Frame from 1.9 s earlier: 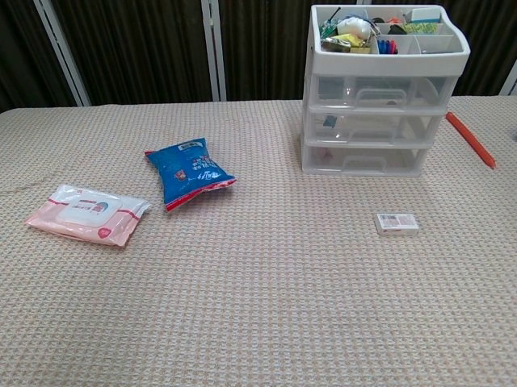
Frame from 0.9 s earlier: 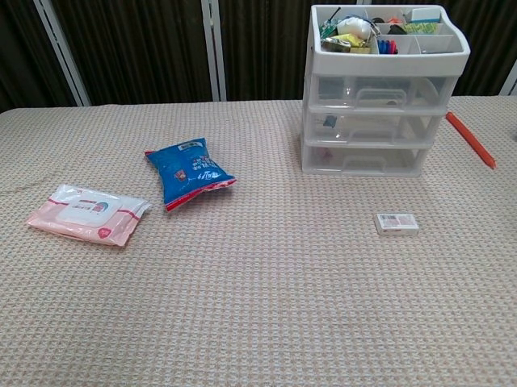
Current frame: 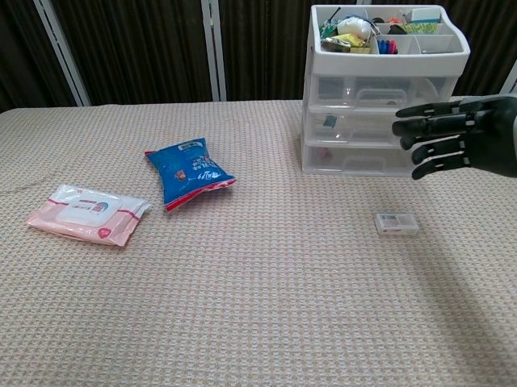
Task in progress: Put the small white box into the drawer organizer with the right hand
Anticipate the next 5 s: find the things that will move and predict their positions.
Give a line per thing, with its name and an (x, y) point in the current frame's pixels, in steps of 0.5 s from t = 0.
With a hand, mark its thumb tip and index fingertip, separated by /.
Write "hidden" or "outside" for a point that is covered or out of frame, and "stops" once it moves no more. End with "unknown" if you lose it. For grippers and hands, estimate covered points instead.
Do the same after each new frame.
white plastic drawer organizer: (377, 91) (377, 91) (377, 91) (377, 91) (377, 91) (376, 91) (365, 93) (358, 94) stops
clear drawer with blue binder clip: (371, 124) (371, 124) (371, 124) (371, 124) (370, 124) (369, 123) (360, 125) (350, 137) (349, 144) stops
right robot hand: (397, 114)/(393, 129) (364, 138)/(358, 146) (348, 144)/(338, 148) (354, 134)/(342, 137) (360, 131)/(348, 133) (357, 131)/(343, 134) (347, 129)/(332, 133) (336, 145)/(321, 149) (339, 177)/(331, 183) (360, 227)/(367, 200) (394, 235)/(396, 195)

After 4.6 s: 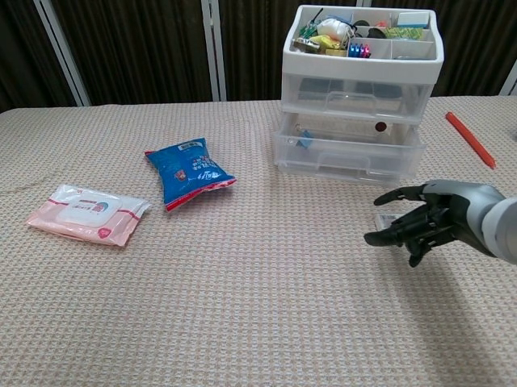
small white box: (397, 224) (397, 224) (397, 224) (397, 224) (398, 223) (398, 219) (391, 196) (383, 148) (374, 110) (372, 127) (368, 144)
right robot hand: (365, 238)/(375, 202) (402, 235)/(401, 193) (394, 232)/(394, 200) (389, 231)/(390, 207) (393, 229)/(393, 210) (394, 226)/(394, 209) (389, 204)/(388, 184) (382, 156)/(381, 135) (370, 117)/(372, 100) (370, 126)/(376, 104) (367, 128)/(367, 92)

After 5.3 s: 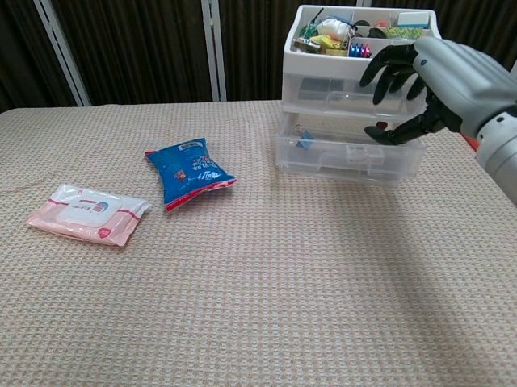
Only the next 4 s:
small white box: (365, 155) (365, 155) (365, 155) (365, 155) (364, 147) (363, 134) stops
clear drawer with blue binder clip: (350, 145) (350, 145) (350, 145) (350, 145) (349, 140) (350, 129) stops
right robot hand: (365, 130)/(362, 85) (410, 185)/(364, 135) (392, 208)/(337, 166) (368, 209)/(321, 187) (359, 193)/(317, 174) (380, 181)/(342, 161) (399, 179)/(362, 158) (428, 177)/(386, 133) (464, 173)/(416, 95)

